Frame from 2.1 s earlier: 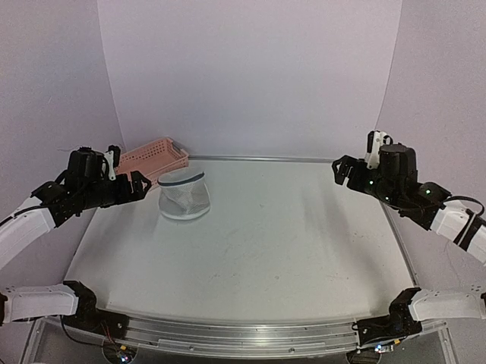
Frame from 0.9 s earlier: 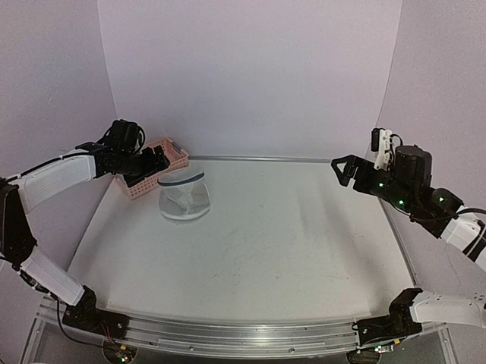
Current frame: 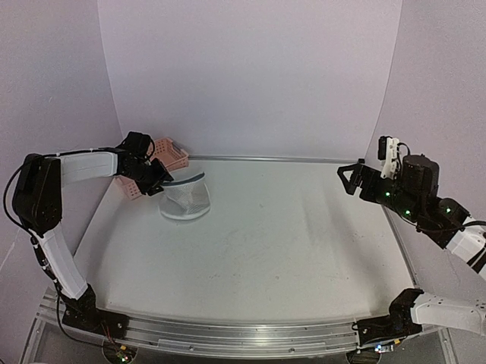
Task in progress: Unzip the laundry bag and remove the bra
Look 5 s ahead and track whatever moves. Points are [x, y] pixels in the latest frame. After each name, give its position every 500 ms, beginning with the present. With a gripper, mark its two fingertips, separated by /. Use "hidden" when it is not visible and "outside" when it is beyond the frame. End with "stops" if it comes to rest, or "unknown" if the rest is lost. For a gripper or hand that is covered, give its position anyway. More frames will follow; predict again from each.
white mesh laundry bag: [184, 194] [185, 197] [188, 203] [198, 215] [223, 232] [229, 240] [234, 249] [239, 252] [247, 231] [253, 199] [244, 191]
robot's left gripper: [163, 188]/[172, 179] [169, 184]/[170, 184] [175, 188]/[176, 188] [189, 196]/[189, 196] [212, 214]/[212, 214] [221, 227]/[221, 227] [224, 233]/[224, 233] [223, 234]/[224, 234] [209, 211]/[223, 217] [207, 214]/[221, 208] [213, 208]/[222, 198]
robot's right gripper: [339, 170]/[363, 178] [339, 171]/[363, 179] [318, 187]/[340, 190] [285, 213]/[304, 212] [265, 219]/[284, 214] [250, 232]/[266, 221] [242, 240]/[254, 231] [244, 240]/[245, 240] [257, 226]/[258, 226] [268, 188]/[268, 189] [254, 189]/[255, 190]

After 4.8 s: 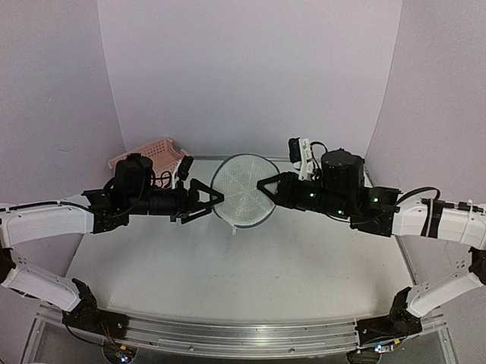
white mesh laundry bag: [246, 191] [239, 190] [237, 187] [226, 197] [215, 208] [208, 214] [205, 218] [204, 219] [204, 220] [206, 221] [213, 223]
robot's left gripper: [212, 208]/[223, 198] [215, 206]/[221, 197] [219, 202]/[219, 201] [215, 206]/[215, 205] [207, 203]/[207, 202] [203, 206]/[203, 205] [201, 210]/[201, 209] [200, 211]/[200, 210] [200, 211]/[200, 210] [202, 213]/[202, 212] [208, 215]/[209, 214]
robot's right gripper: [259, 185]/[259, 185] [252, 185]/[253, 185] [251, 181]/[252, 182] [249, 189]/[258, 193] [246, 212]/[262, 215] [218, 225]/[235, 227] [208, 227]/[223, 229] [210, 229]/[220, 231] [215, 231]/[216, 231] [219, 234]/[219, 234] [226, 241]/[226, 241]

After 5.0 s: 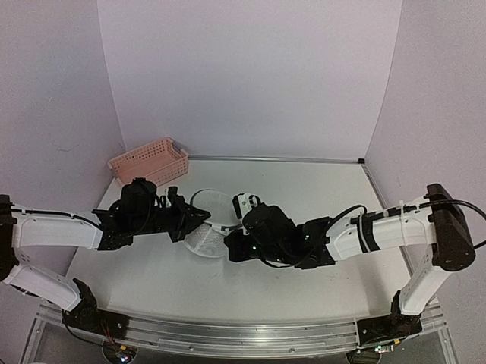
white mesh laundry bag: [213, 223] [222, 222] [228, 223] [231, 220] [232, 221] [232, 235] [232, 250] [219, 249] [214, 247] [214, 244] [211, 243]
robot's left gripper: [208, 215]/[209, 214] [217, 216]/[217, 215] [223, 219]/[223, 218] [224, 217]/[225, 217] [220, 220]/[220, 220] [223, 231]/[224, 231] [206, 221]/[215, 214] [184, 229]/[197, 218] [172, 240]/[184, 225] [186, 260]/[196, 242] [200, 260]/[208, 241]
robot's right gripper: [226, 241]/[226, 241] [237, 246]/[237, 246] [250, 249]/[250, 249] [268, 245]/[268, 245] [272, 242]/[272, 242] [269, 255]/[269, 255] [266, 263]/[266, 263] [248, 257]/[248, 257] [246, 247]/[246, 247] [240, 236]/[240, 236] [236, 237]/[236, 237]

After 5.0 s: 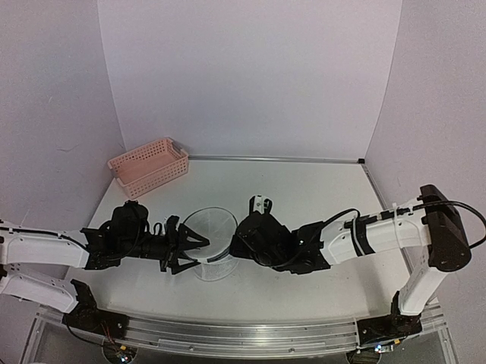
white mesh laundry bag: [211, 243] [219, 243] [227, 241] [232, 244] [224, 240] stops
robot's left gripper: [200, 260]/[208, 242] [201, 248]/[202, 247] [211, 234]/[212, 233] [220, 219]/[223, 216] [205, 230]/[219, 224] [183, 221]/[204, 211] [178, 256]/[193, 236] [200, 261]/[209, 239] [211, 254]/[215, 240] [215, 248]/[215, 247] [214, 246]/[214, 245]
robot's right gripper: [235, 238]/[235, 238] [245, 255]/[245, 255] [245, 268]/[246, 268] [242, 271]/[242, 271] [236, 266]/[236, 266] [235, 263]/[235, 263] [234, 263]/[234, 263] [234, 261]/[234, 261] [233, 260]/[233, 260] [237, 264]/[237, 264] [242, 265]/[242, 265]

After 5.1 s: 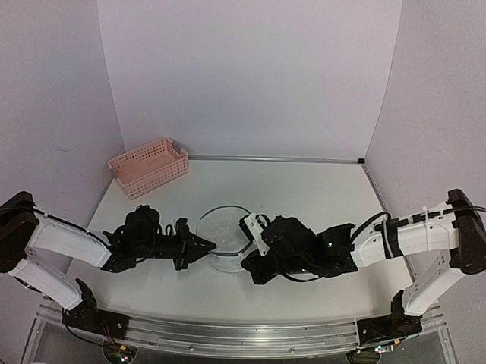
white mesh laundry bag: [226, 239] [230, 240] [230, 239] [227, 237] [229, 237] [239, 229] [238, 231] [230, 231] stops
robot's left gripper: [214, 246]/[214, 245] [211, 246]/[212, 245] [211, 238]/[211, 238] [206, 236]/[206, 236] [206, 237]/[206, 237] [217, 226]/[218, 226] [218, 213]/[221, 212] [196, 205]/[215, 201] [180, 229]/[199, 216] [204, 250]/[219, 227] [223, 261]/[234, 235]
robot's right gripper: [243, 264]/[243, 264] [257, 259]/[257, 259] [267, 249]/[267, 249] [270, 241]/[270, 241] [269, 238]/[269, 238] [270, 250]/[270, 250] [256, 253]/[256, 253] [254, 246]/[254, 246] [254, 245]/[254, 245] [254, 243]/[254, 243] [255, 241]/[255, 241]

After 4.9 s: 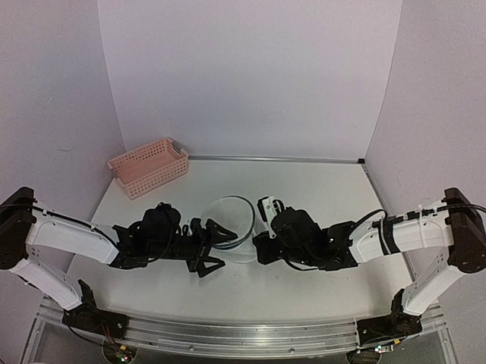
white mesh laundry bag: [232, 229] [234, 231] [236, 233] [238, 236] [234, 245] [232, 243] [228, 245] [229, 253] [236, 265] [237, 270] [236, 259]
robot's left gripper: [224, 261]/[236, 236] [230, 257]/[236, 233] [236, 243]/[236, 240] [233, 244]/[233, 244] [225, 249]/[226, 249] [221, 245]/[221, 244] [214, 252]/[215, 252] [214, 261]/[215, 261] [218, 276]/[218, 276] [217, 283]/[217, 283] [216, 270]/[216, 271]
robot's right gripper: [254, 241]/[254, 241] [258, 242]/[258, 242] [259, 243]/[259, 243] [263, 249]/[263, 249] [264, 258]/[264, 258] [272, 250]/[272, 250] [271, 239]/[271, 239] [268, 234]/[268, 234] [271, 238]/[271, 238] [269, 247]/[269, 246] [279, 233]/[281, 220]

